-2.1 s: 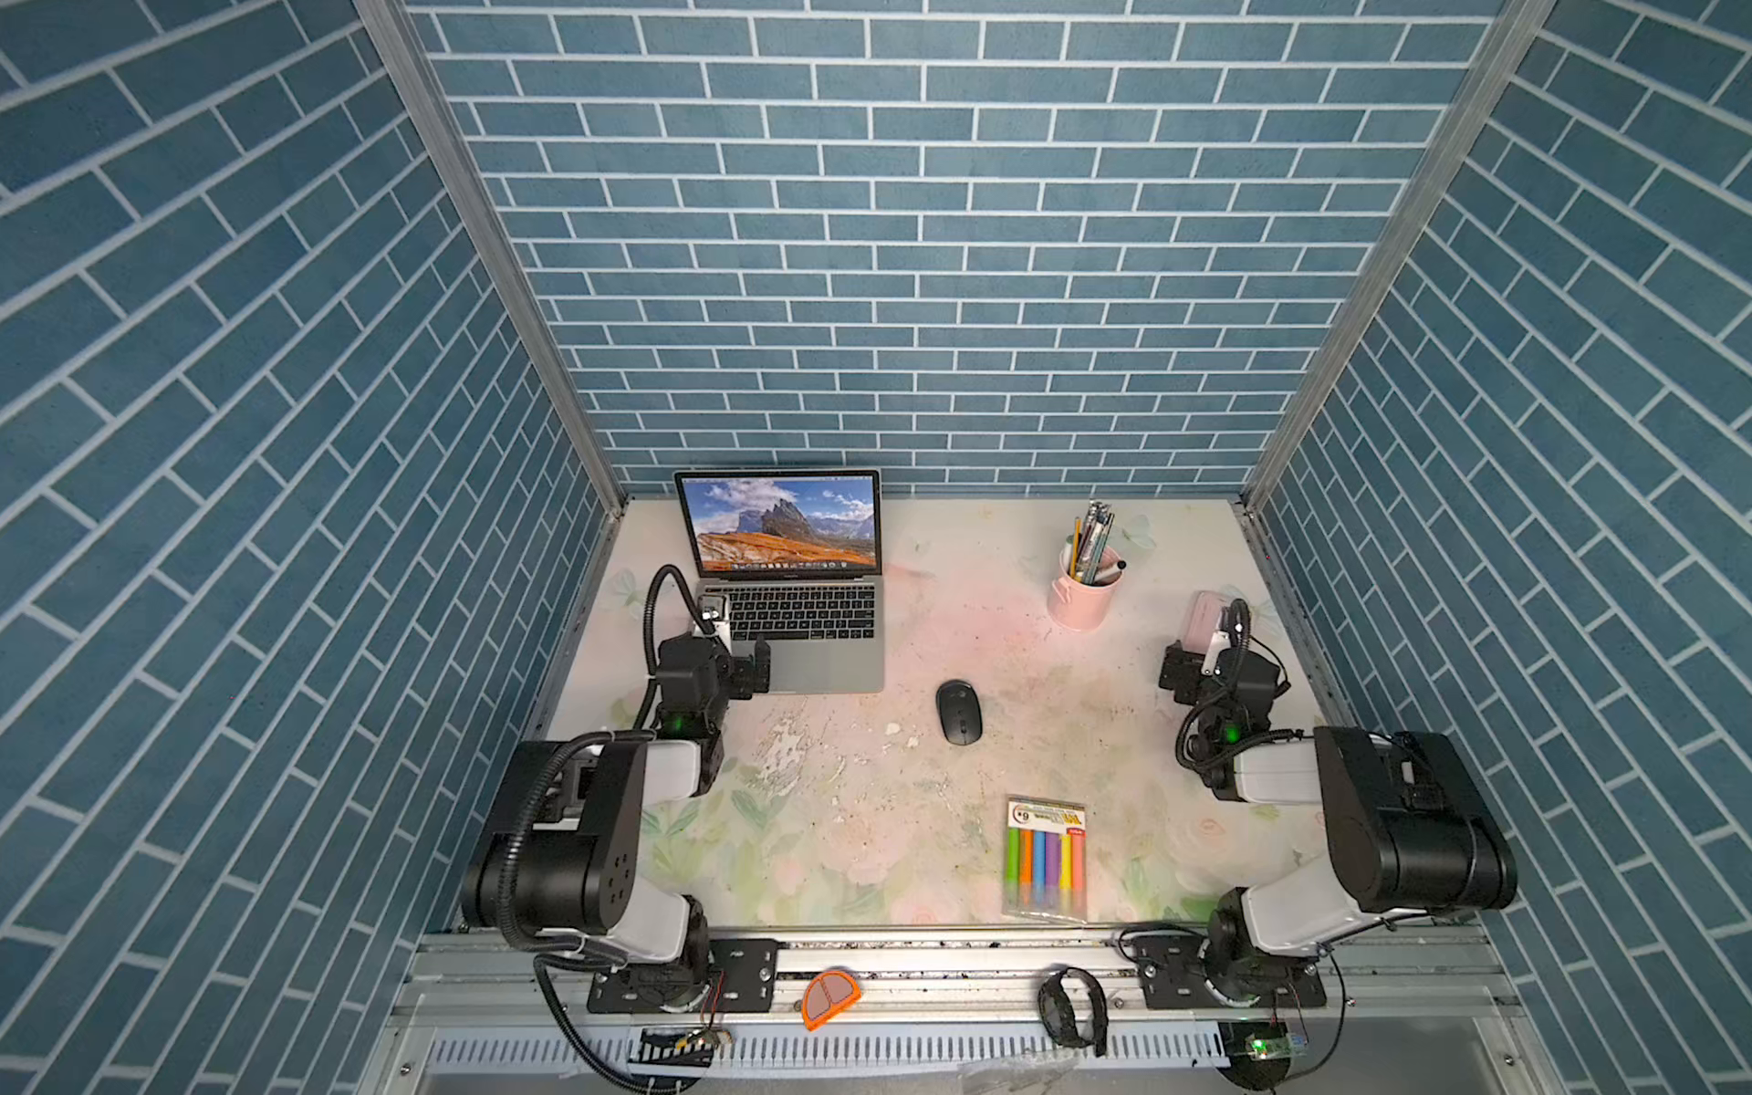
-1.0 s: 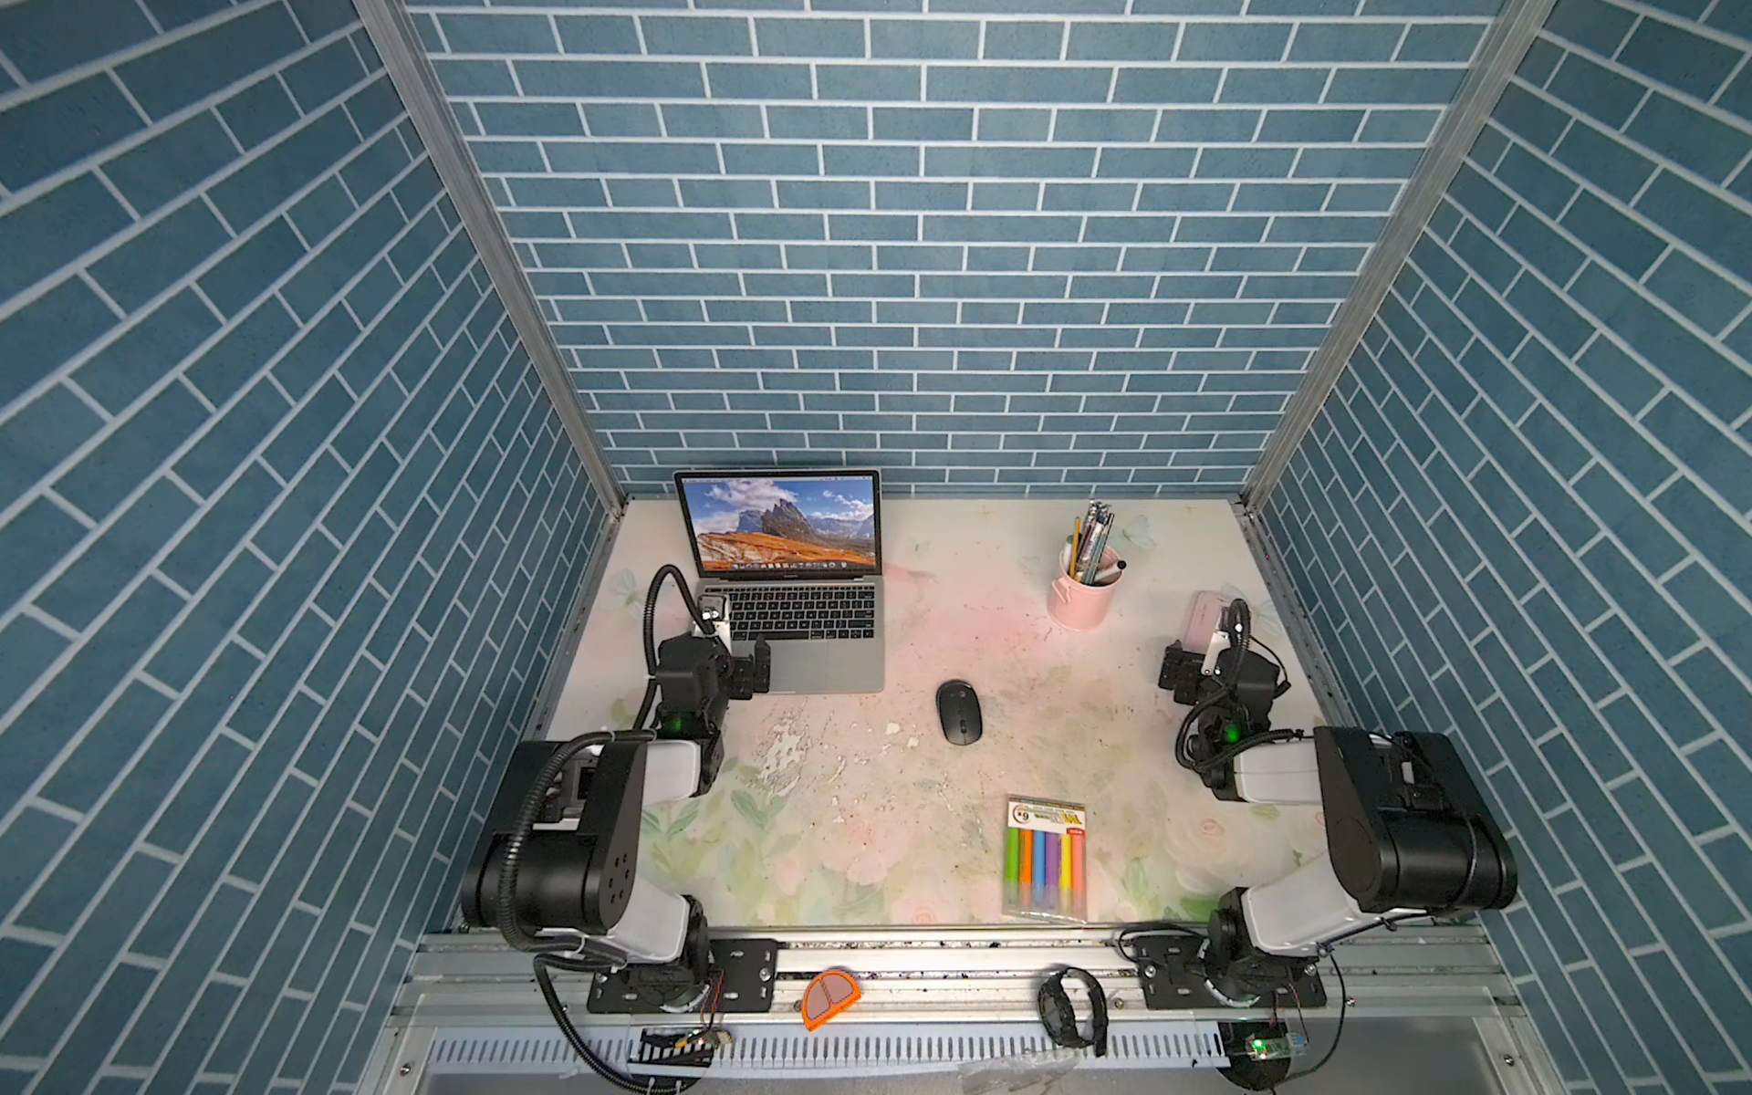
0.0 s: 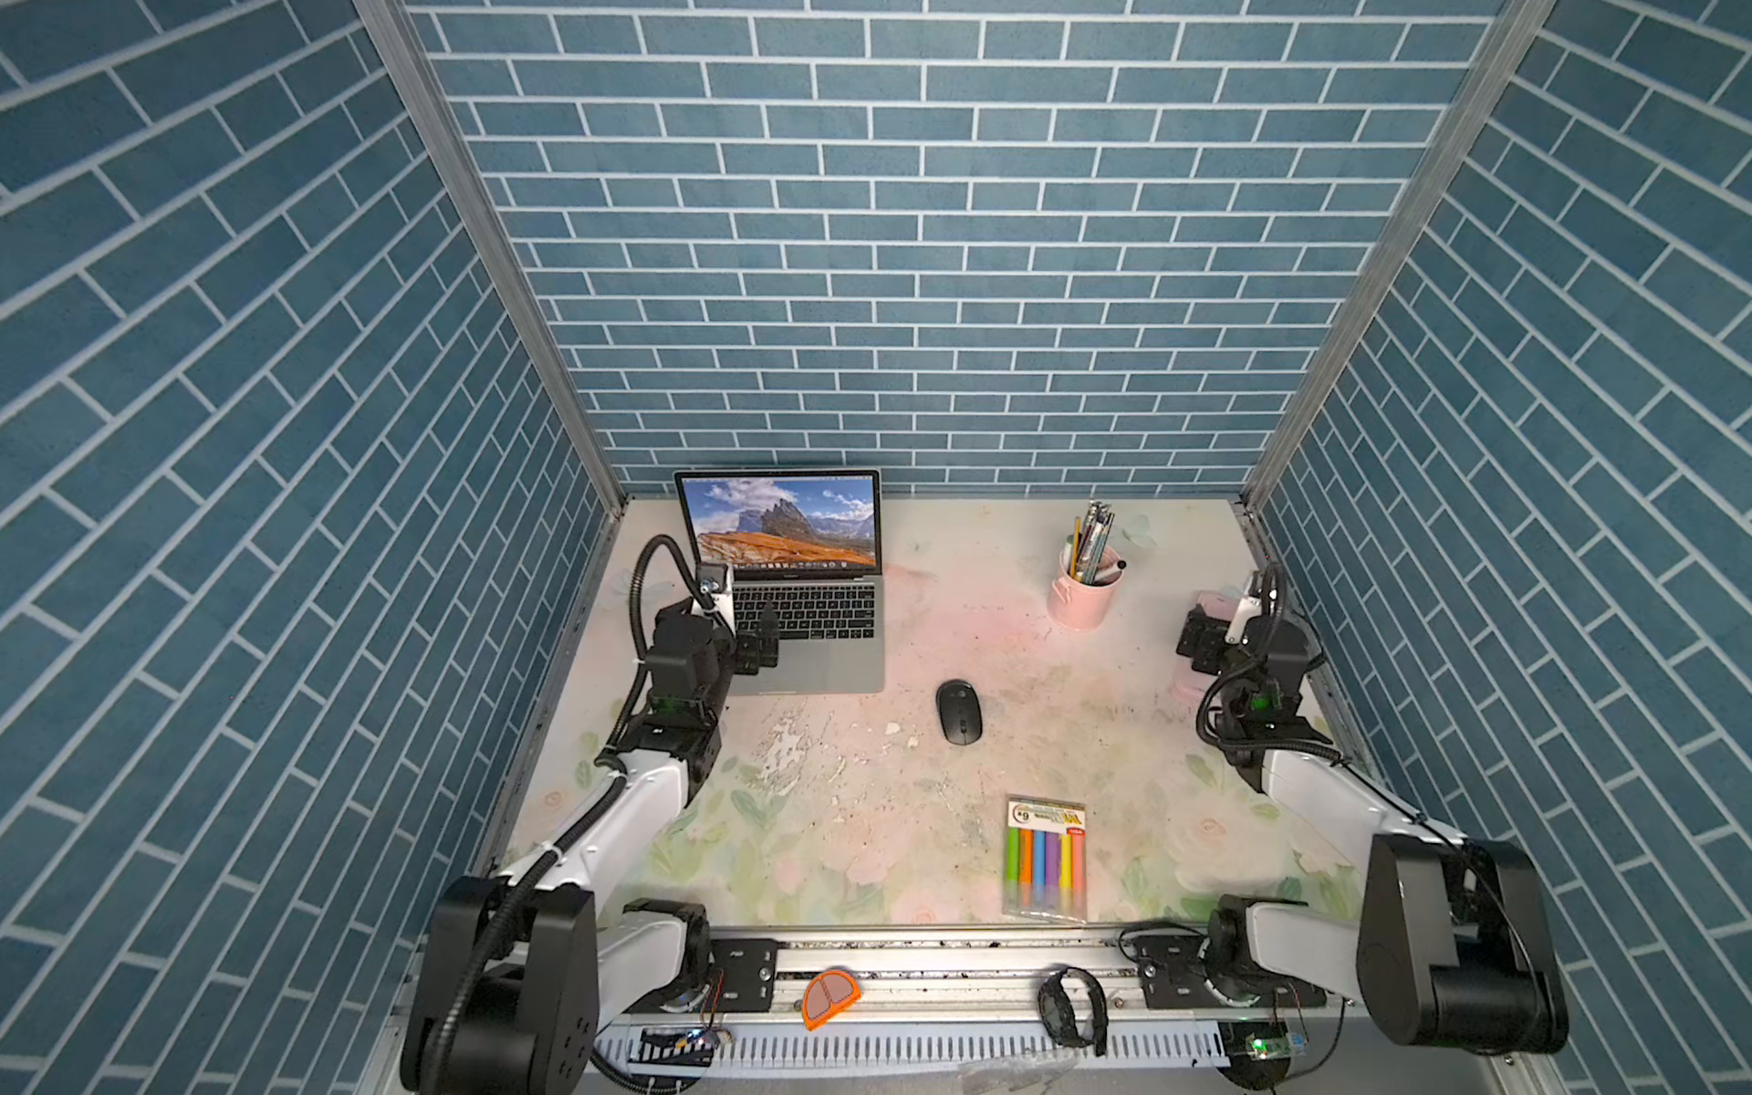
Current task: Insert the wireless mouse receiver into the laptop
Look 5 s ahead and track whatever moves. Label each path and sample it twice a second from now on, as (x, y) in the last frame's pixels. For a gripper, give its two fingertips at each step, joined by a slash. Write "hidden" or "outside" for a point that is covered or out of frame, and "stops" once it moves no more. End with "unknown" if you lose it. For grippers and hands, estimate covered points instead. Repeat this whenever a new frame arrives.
robot's left gripper: (697, 600)/(768, 605) (809, 651)/(876, 654) (939, 691)/(1006, 702) (935, 714)/(999, 723) (936, 713)/(978, 719) (921, 720)/(958, 732) (911, 736)/(942, 756) (913, 743)/(944, 765) stops
robot's right gripper: (1201, 609)/(1270, 625) (1152, 631)/(1211, 644) (1112, 670)/(1165, 682) (1111, 678)/(1164, 689) (1103, 677)/(1154, 687) (1049, 694)/(1098, 672) (1005, 740)/(1038, 688) (969, 759)/(989, 697) (950, 771)/(963, 709) (936, 773)/(942, 725) (934, 760)/(938, 735)

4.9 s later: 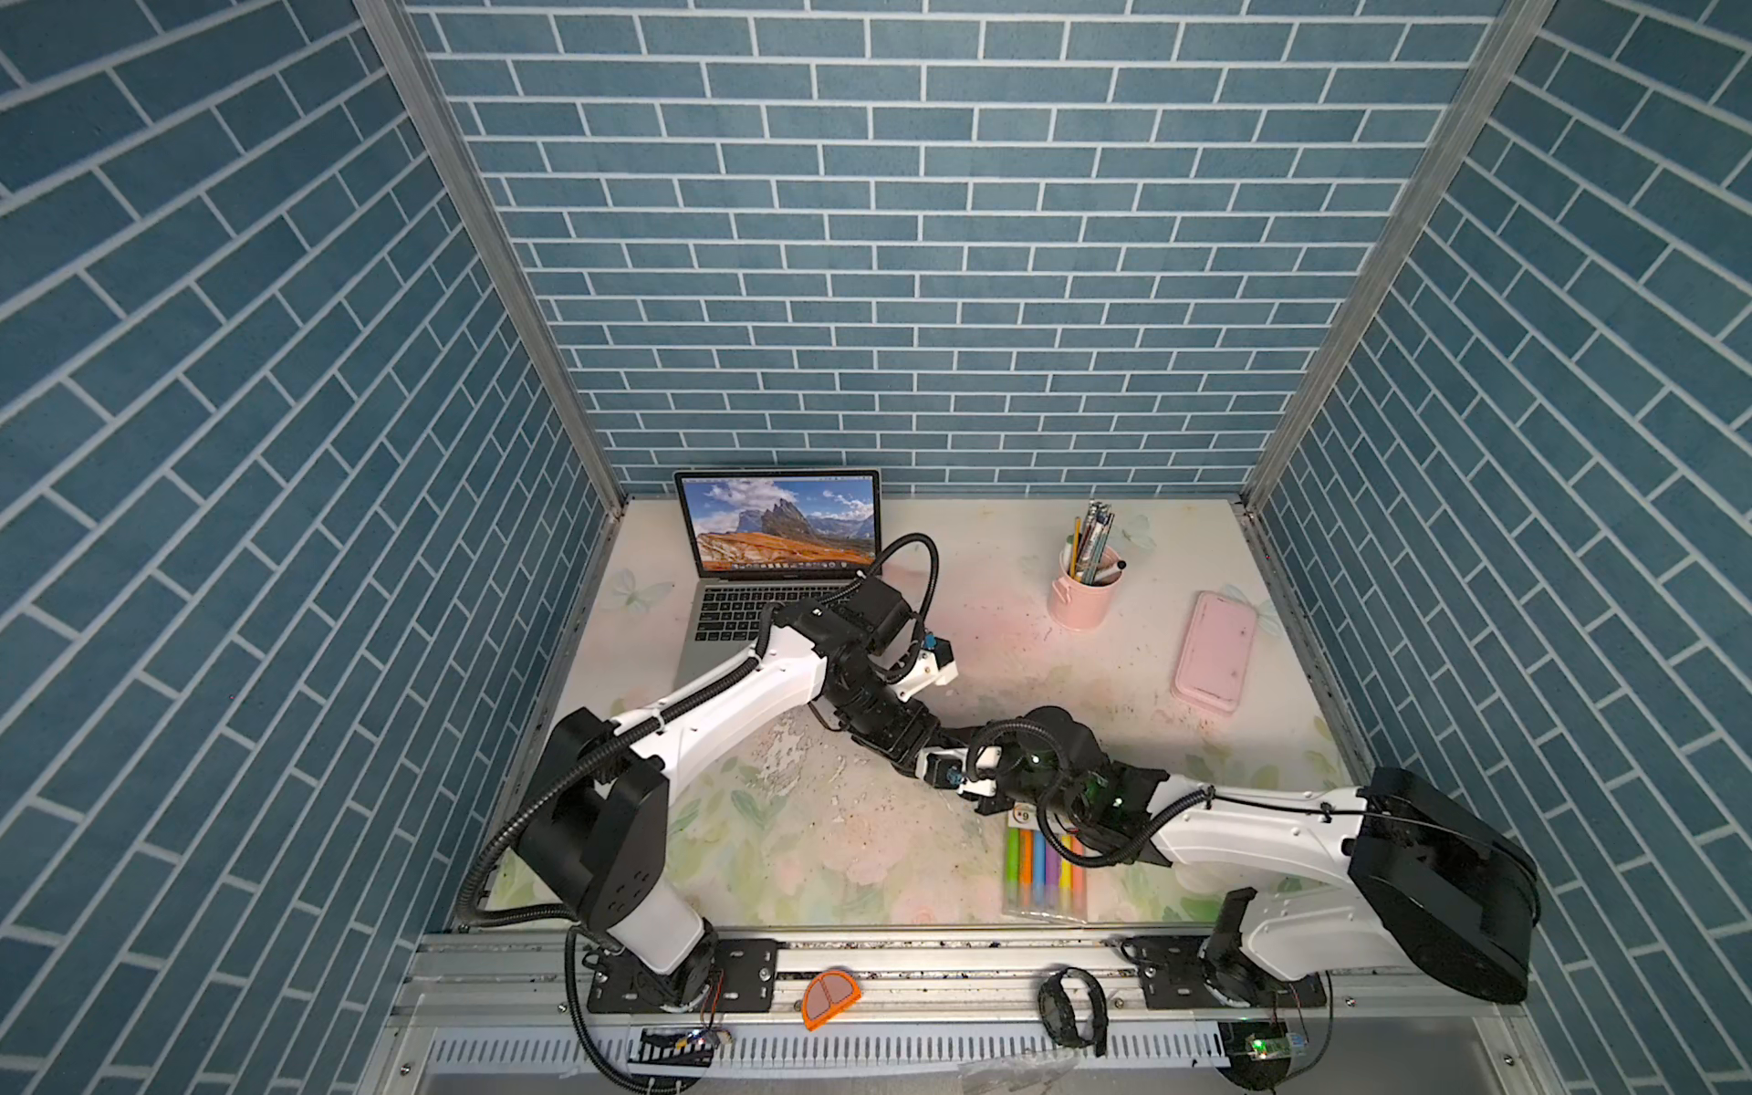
black wireless mouse: (950, 742) (973, 716) (996, 704) (994, 714) (988, 720) (984, 721) (980, 723) (914, 723) (931, 682) (938, 657) (940, 650)
black mouse battery cover: hidden hidden hidden (1010, 714) (1005, 717) hidden hidden (933, 728) (953, 684) (962, 655) (965, 648)
robot's left gripper: (914, 756)/(944, 771) (912, 731)/(959, 757) (869, 697)/(918, 736) (908, 690)/(937, 766) (968, 683)/(981, 741) (991, 711)/(995, 737) (989, 714)/(994, 732) (911, 719)/(924, 722) (925, 682)/(935, 677) (938, 657)/(945, 650) (940, 645)/(946, 637)
robot's right gripper: (933, 760)/(937, 733) (949, 745)/(955, 721) (997, 715)/(1006, 693) (993, 735)/(997, 713) (990, 749)/(994, 727) (989, 753)/(992, 731) (983, 758)/(990, 718) (1000, 685)/(1033, 665) (969, 672)/(997, 679) (960, 655)/(978, 667) (956, 638)/(964, 646)

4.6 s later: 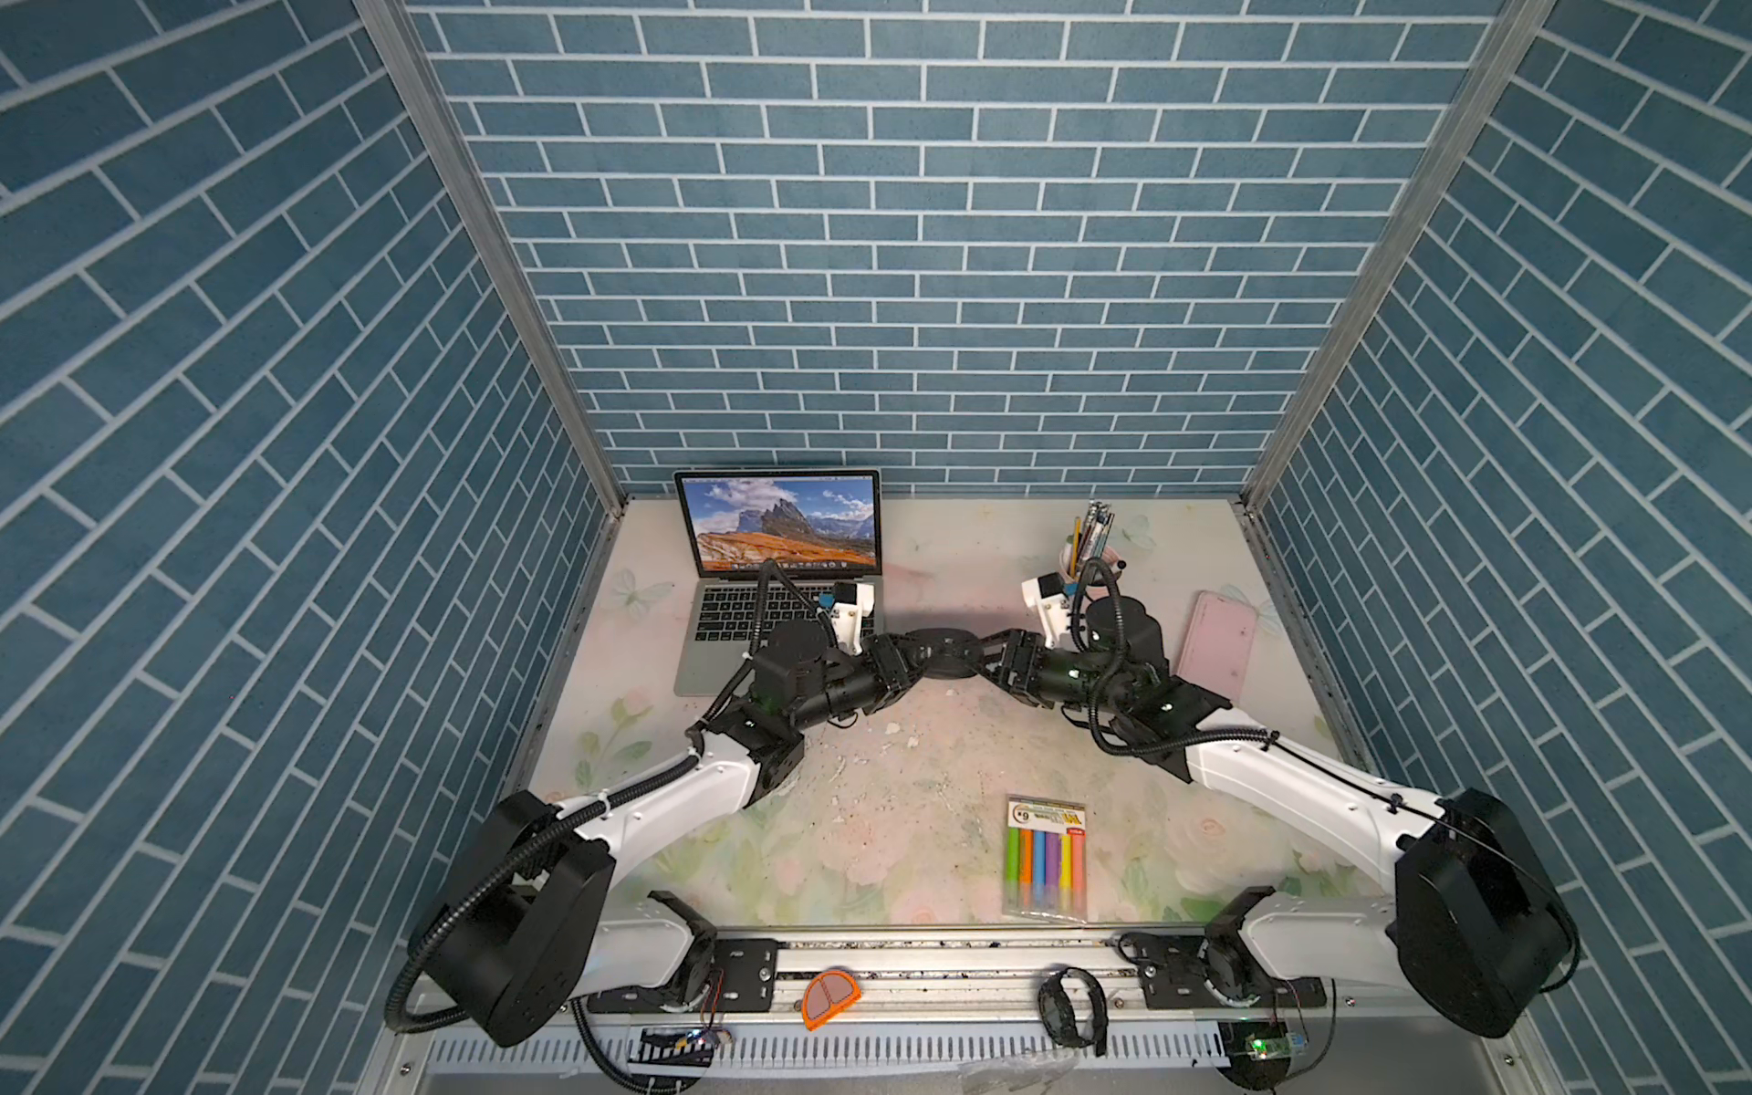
black wireless mouse: (939, 652) (940, 650) (942, 649) (941, 653) (940, 658) (939, 662) (928, 673) (916, 683) (900, 702) (881, 727) (862, 751)
black mouse battery cover: (964, 649) (965, 647) (966, 646) (967, 651) (968, 655) (969, 660) (982, 661) (994, 662) (1011, 667) (1030, 674) (1049, 681)
small USB receiver: hidden hidden hidden hidden hidden hidden hidden (931, 679) (919, 694) (899, 718) (879, 743)
robot's left gripper: (938, 654)/(945, 647) (939, 644)/(946, 636) (935, 652)/(941, 643) (929, 661)/(938, 650) (928, 664)/(933, 658) (925, 666)/(929, 659) (925, 667)/(929, 661) (914, 673)/(919, 666) (891, 709)/(898, 704) (863, 742)/(872, 738) (843, 763)/(853, 759)
robot's right gripper: (957, 650)/(974, 662) (956, 636)/(963, 644) (957, 642)/(964, 649) (957, 649)/(964, 656) (960, 655)/(974, 668) (972, 659)/(977, 663) (978, 651)/(981, 653) (984, 653)/(985, 654) (1030, 641)/(1033, 642) (1045, 675)/(1051, 674) (1037, 671)/(1060, 667)

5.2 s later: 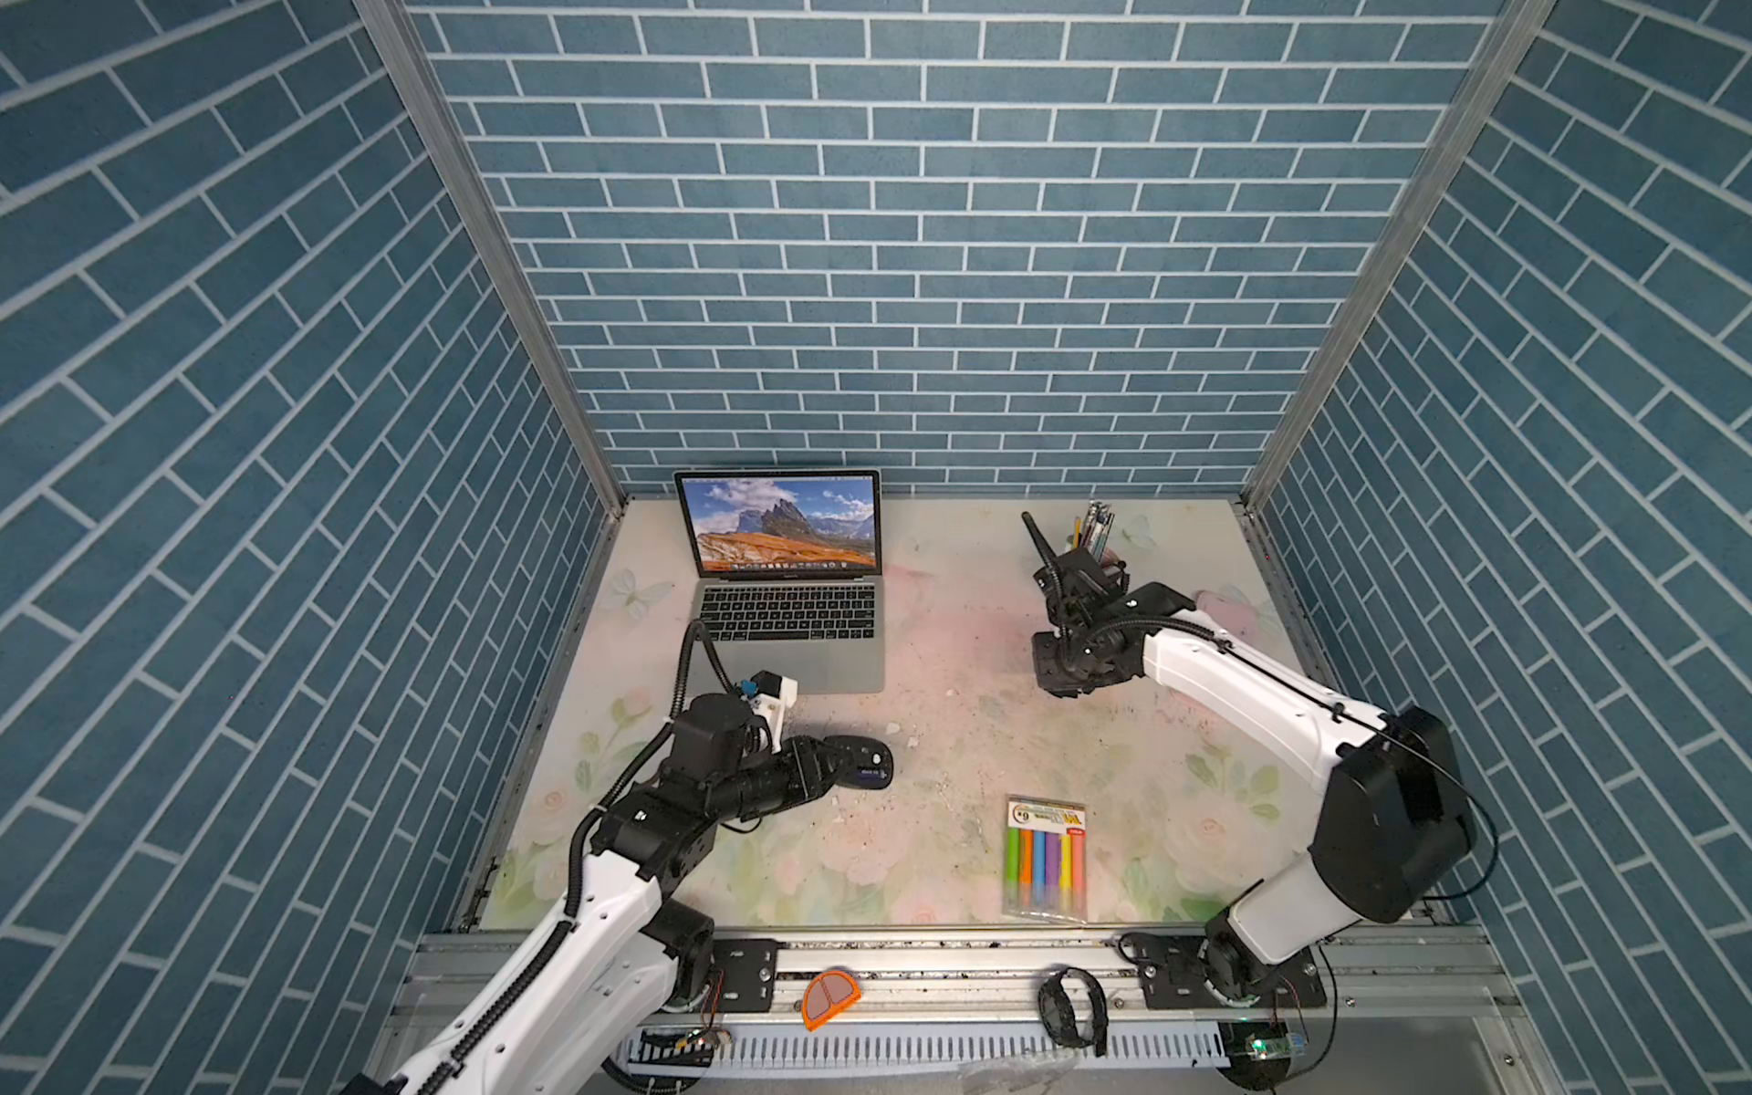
black wireless mouse: (854, 761) (902, 756) (940, 714) (958, 710) (963, 723) (962, 724) (960, 722) (955, 720) stops
small USB receiver: (871, 753) (918, 751) (956, 708) (975, 705) (977, 715) (976, 716) (974, 713) stops
robot's left gripper: (843, 762)/(853, 757) (889, 761)/(900, 757) (934, 705)/(944, 700) (949, 710)/(958, 705) (954, 726)/(962, 719) (953, 722)/(961, 716) (952, 724)/(960, 717) (946, 725)/(954, 718) stops
robot's right gripper: (1042, 672)/(1066, 671) (1018, 703)/(1035, 707) (995, 686)/(1005, 691) (984, 710)/(1002, 719) (973, 701)/(994, 712) (971, 700)/(993, 710) (969, 707)/(991, 717) (961, 706)/(981, 719) (961, 685)/(977, 699) (968, 700)/(986, 715) (959, 704)/(978, 719)

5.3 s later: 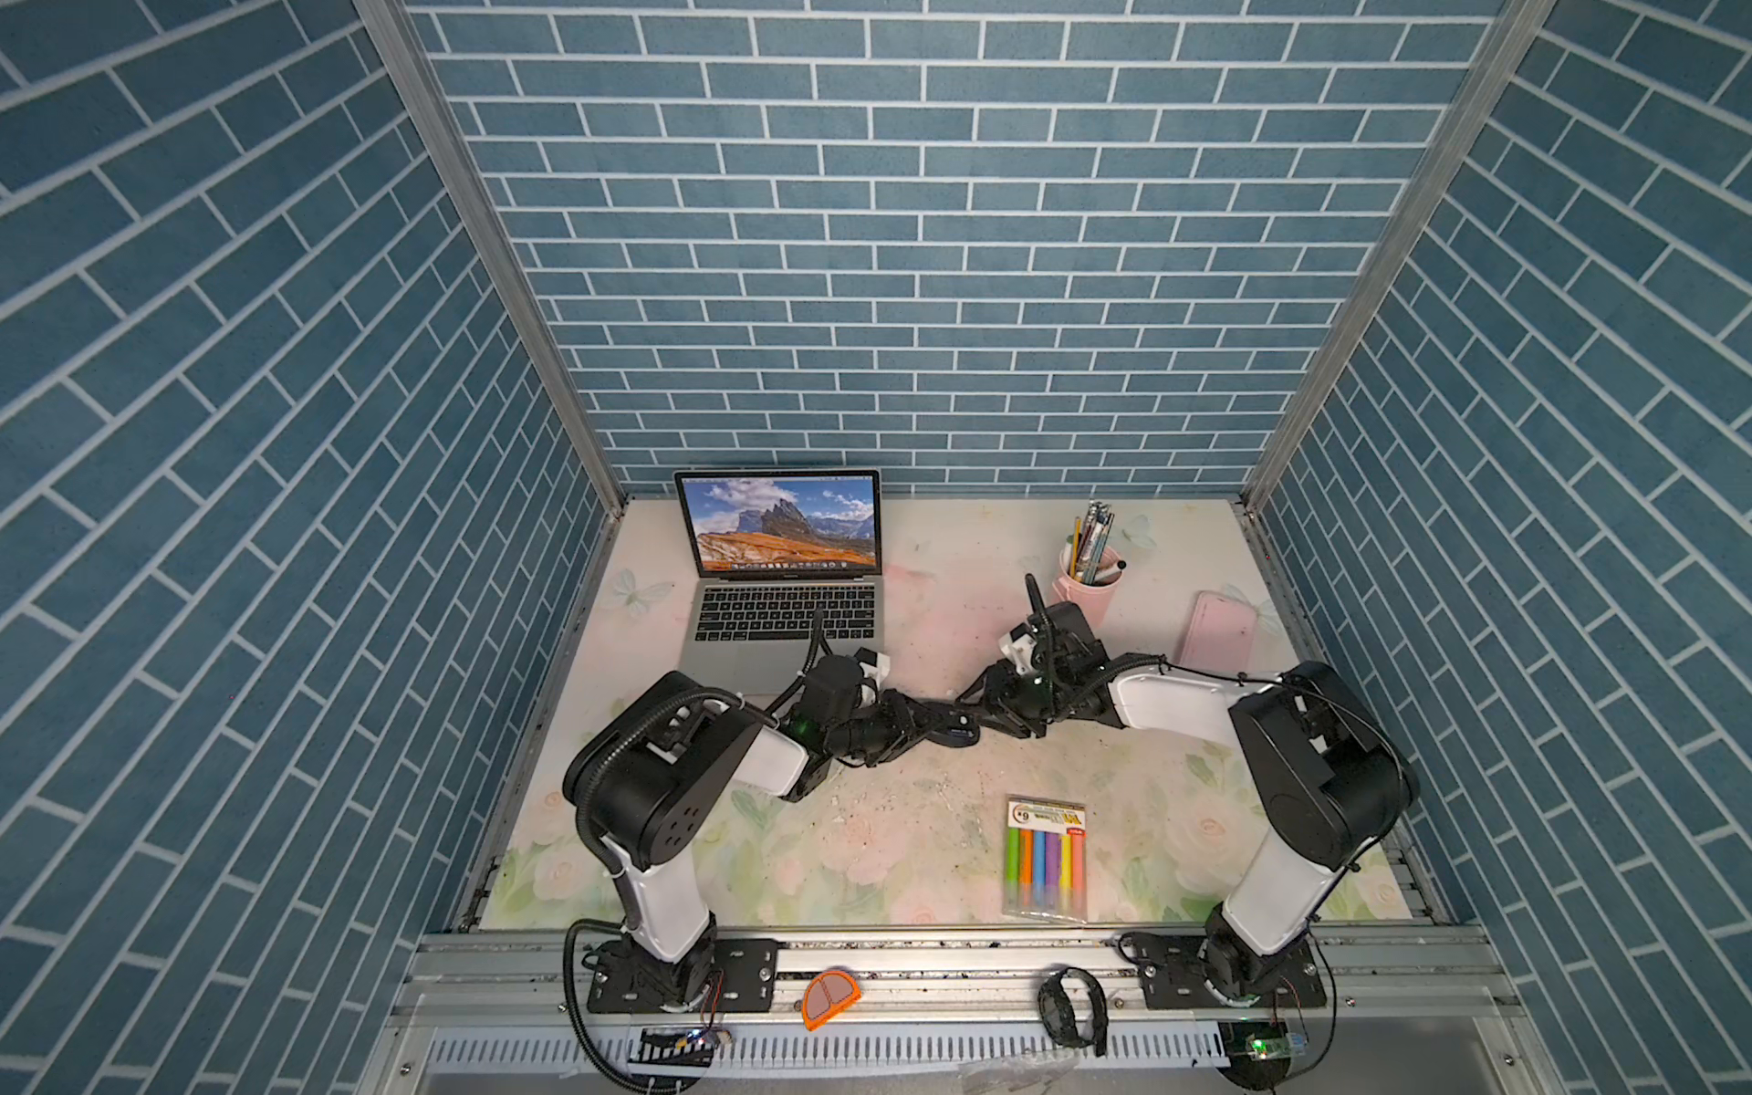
black wireless mouse: (945, 723) (945, 723) (945, 723) (945, 723) (937, 732) (918, 755) (899, 778) stops
robot's left gripper: (935, 725)/(942, 718) (935, 726)/(942, 719) (933, 722)/(940, 715) (934, 726)/(942, 719) (928, 735)/(936, 728) (895, 773)/(906, 767) (875, 792)/(900, 781) (862, 788)/(893, 776) stops
robot's right gripper: (955, 704)/(973, 719) (953, 706)/(971, 720) (951, 696)/(967, 711) (955, 664)/(972, 676) (979, 691)/(995, 695) (960, 697)/(975, 698) (969, 706)/(978, 706) (991, 710)/(997, 709) (984, 730)/(989, 729) (965, 730)/(970, 729) (975, 708)/(978, 707)

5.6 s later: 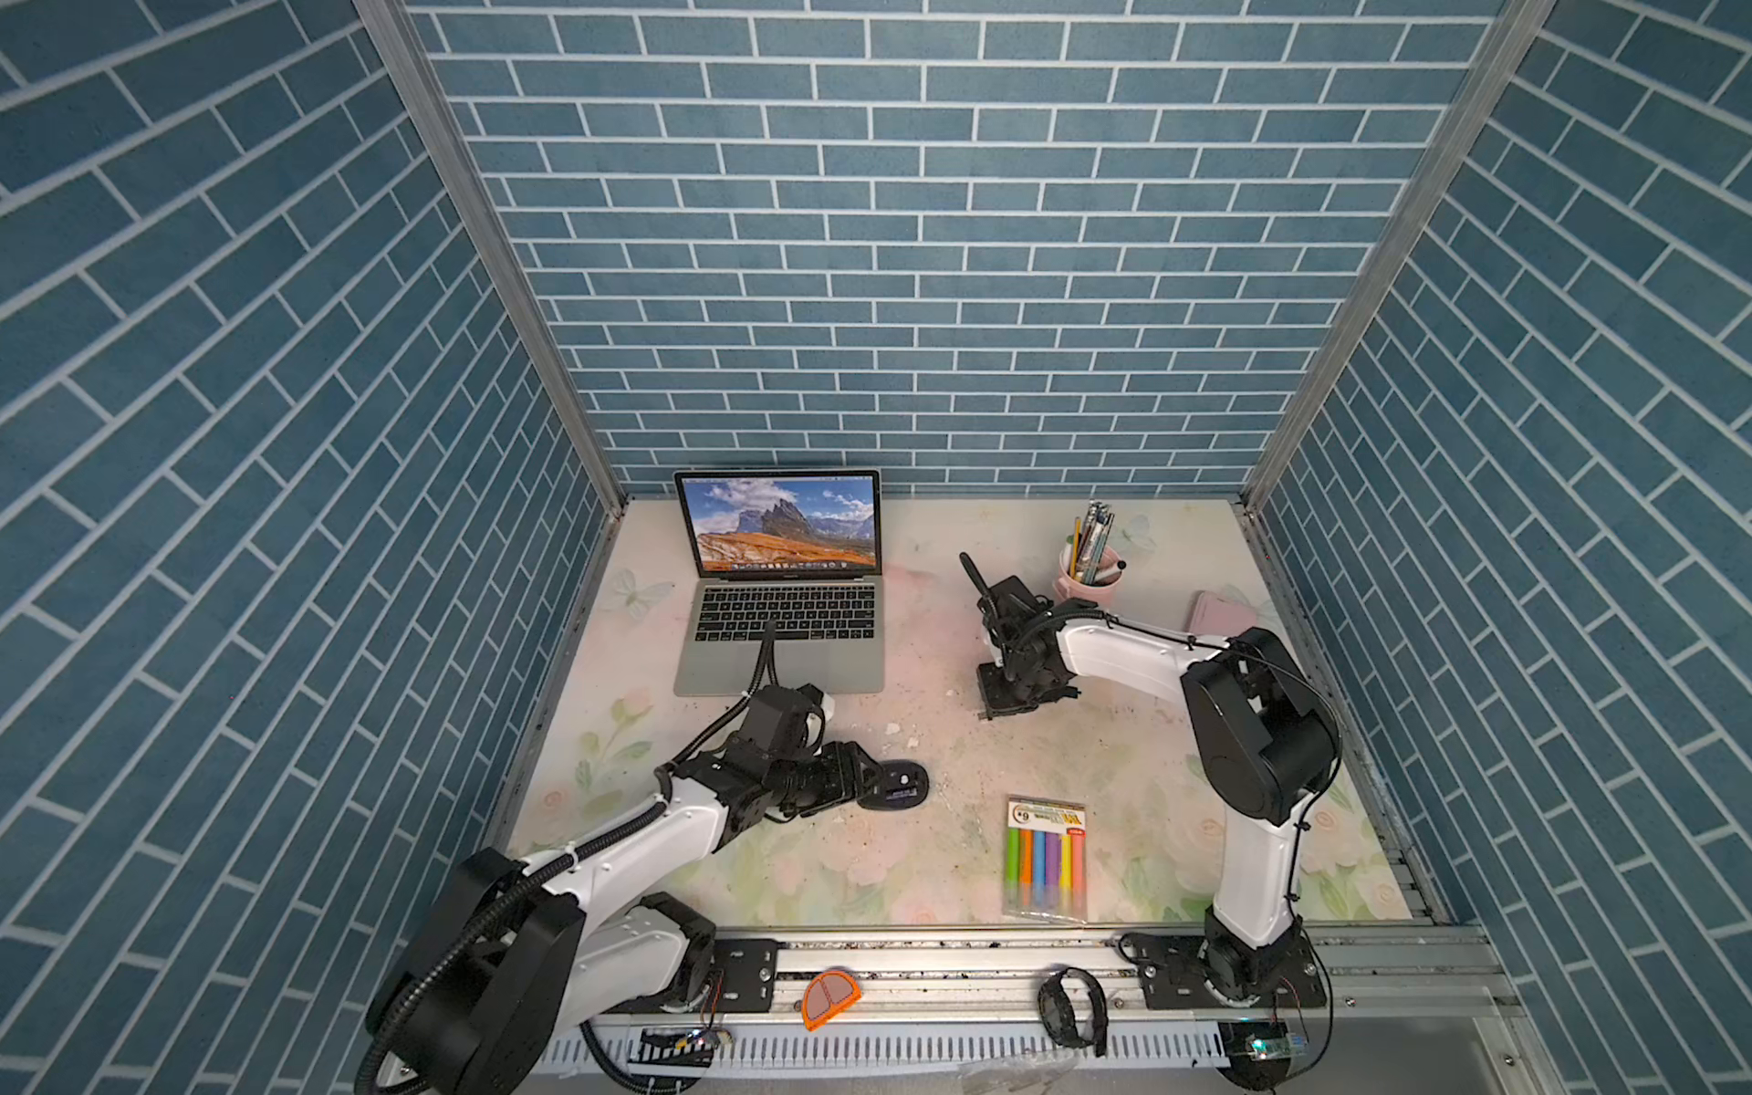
robot's left gripper: (851, 786)/(883, 774) (853, 779)/(885, 768) (851, 778)/(883, 768) (834, 765)/(866, 751) (826, 739)/(857, 725) stops
robot's right gripper: (996, 712)/(999, 711) (979, 731)/(982, 730) (980, 742)/(993, 729) (984, 737)/(991, 717) (977, 736)/(981, 715) (974, 734)/(976, 722) stops

